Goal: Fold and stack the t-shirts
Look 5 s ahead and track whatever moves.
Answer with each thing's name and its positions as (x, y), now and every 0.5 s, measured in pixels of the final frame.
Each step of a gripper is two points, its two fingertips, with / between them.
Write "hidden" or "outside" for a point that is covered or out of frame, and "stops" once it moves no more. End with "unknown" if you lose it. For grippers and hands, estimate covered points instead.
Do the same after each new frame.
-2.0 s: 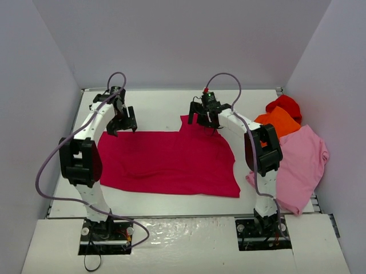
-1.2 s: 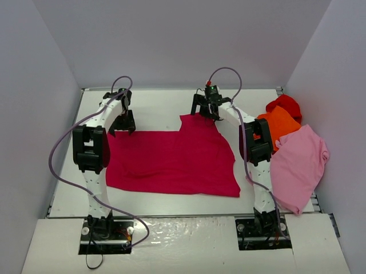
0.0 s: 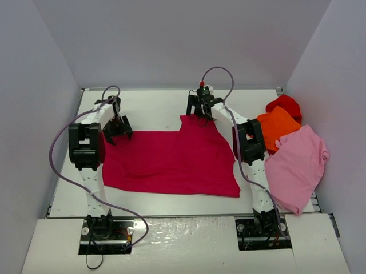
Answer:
crimson t-shirt: (172, 159) (172, 159) (172, 159) (172, 159) (170, 159) (169, 159) (168, 161) (168, 162) (165, 166) (163, 170) (162, 171)
robot's left gripper: (116, 145)/(128, 141) (117, 145)/(127, 141) (115, 144)/(125, 141) (114, 141)/(125, 138) (118, 135)/(125, 132) (123, 134)/(123, 134) (122, 141)/(122, 141) (118, 143)/(118, 143) (117, 152)/(117, 152) (116, 148)/(116, 148) (117, 149)/(117, 149)
robot's right gripper: (189, 115)/(205, 117) (189, 119)/(206, 120) (189, 119)/(206, 120) (189, 120)/(205, 120) (189, 122)/(206, 122) (196, 127)/(201, 126) (200, 129)/(200, 129) (204, 127)/(204, 127) (201, 136)/(201, 136) (197, 173)/(202, 172) (191, 176)/(205, 175)

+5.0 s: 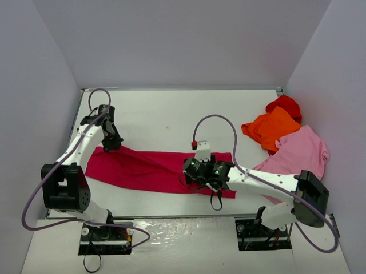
robot's left gripper: (117, 149)/(117, 149) (116, 149)/(116, 149) (117, 149)/(117, 149) (119, 149)/(119, 149) (119, 149)/(119, 149) (120, 150)/(120, 150) (120, 145)/(120, 145) (120, 146)/(120, 146) (122, 146)/(122, 146) (122, 145)/(122, 145) (112, 160)/(114, 159)
robot's right gripper: (191, 176)/(205, 174) (189, 160)/(200, 158) (193, 160)/(203, 158) (188, 175)/(197, 174) (191, 177)/(194, 176) (192, 161)/(192, 161) (200, 131)/(200, 131) (200, 140)/(200, 140) (189, 176)/(196, 175) (180, 178)/(196, 174) (153, 152)/(167, 148)

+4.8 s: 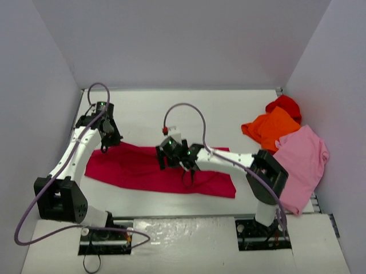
robot's left gripper: (117, 144)/(117, 144) (101, 176)/(121, 167) (94, 177)/(115, 166) (89, 181)/(110, 169) (91, 184)/(112, 172) (92, 186)/(113, 175) (94, 188)/(114, 177) (94, 189)/(115, 177) (95, 188)/(115, 176) (94, 188)/(114, 176) (98, 184)/(118, 173)
robot's right gripper: (163, 164)/(178, 160) (154, 151)/(167, 146) (135, 147)/(146, 143) (116, 174)/(125, 169) (113, 174)/(121, 170) (115, 163)/(120, 161) (120, 161)/(120, 161) (129, 133)/(129, 133) (104, 152)/(104, 152) (103, 179)/(109, 170) (128, 153)/(129, 152)

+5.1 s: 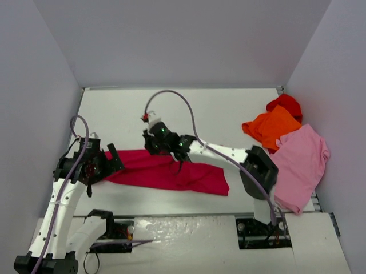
crimson t-shirt: (161, 169) (161, 169) (160, 170) (160, 168) (162, 162) (162, 152) (164, 150) stops
robot's left gripper: (102, 179)/(122, 169) (138, 161)/(139, 160) (156, 162)/(156, 162) (161, 167)/(161, 167) (147, 175)/(147, 175) (140, 176)/(140, 176) (135, 165)/(135, 165) (127, 166)/(127, 166) (125, 165)/(125, 165) (124, 169)/(124, 169) (124, 171)/(124, 171)
robot's right gripper: (144, 149)/(144, 149) (189, 156)/(189, 156) (202, 163)/(202, 163) (204, 162)/(204, 162) (198, 128)/(198, 128) (177, 115)/(186, 114) (150, 157)/(158, 154) (150, 193)/(158, 188) (141, 207)/(150, 202) (145, 207)/(153, 203) (148, 205)/(148, 205)

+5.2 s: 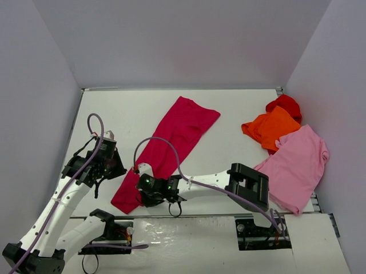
crimson t-shirt: (165, 150) (164, 150) (161, 152) (160, 154) (160, 156) (159, 157) (159, 158) (159, 156) (157, 150) (153, 149) (149, 153)
robot's left gripper: (124, 172)/(124, 172) (116, 172)/(116, 172) (107, 165)/(107, 165) (88, 171)/(88, 171) (90, 169)/(90, 169) (90, 170)/(90, 170) (129, 171)/(129, 171) (136, 184)/(136, 184) (147, 190)/(147, 190) (149, 183)/(149, 183) (144, 176)/(144, 176)
robot's right gripper: (143, 202)/(143, 202) (122, 195)/(122, 195) (114, 178)/(114, 178) (102, 166)/(102, 166) (126, 206)/(126, 206) (124, 212)/(137, 203) (168, 140)/(168, 140) (190, 133)/(190, 133) (185, 120)/(185, 120) (164, 115)/(164, 115) (158, 120)/(165, 118)

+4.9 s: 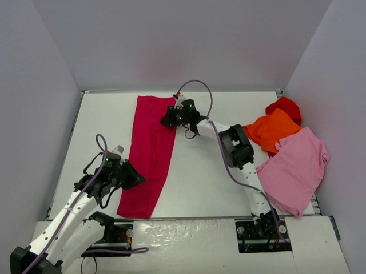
crimson t-shirt: (149, 154) (149, 152) (149, 152) (151, 151) (159, 146) (166, 142) (171, 139) stops
robot's left gripper: (145, 177)/(145, 177) (138, 172)/(140, 171) (129, 168)/(129, 168) (130, 173)/(130, 173) (131, 173)/(131, 173) (134, 172)/(134, 172) (144, 173)/(155, 166) (149, 186)/(159, 178) (146, 191)/(157, 184) (133, 181)/(146, 175) (141, 189)/(152, 183)
robot's right gripper: (160, 120)/(163, 120) (164, 123)/(168, 122) (148, 156)/(148, 156) (147, 147)/(147, 147) (163, 139)/(163, 139) (168, 138)/(173, 137) (162, 152)/(178, 148) (181, 190)/(197, 189) (161, 190)/(174, 191) (159, 190)/(170, 191) (164, 191)/(176, 193)

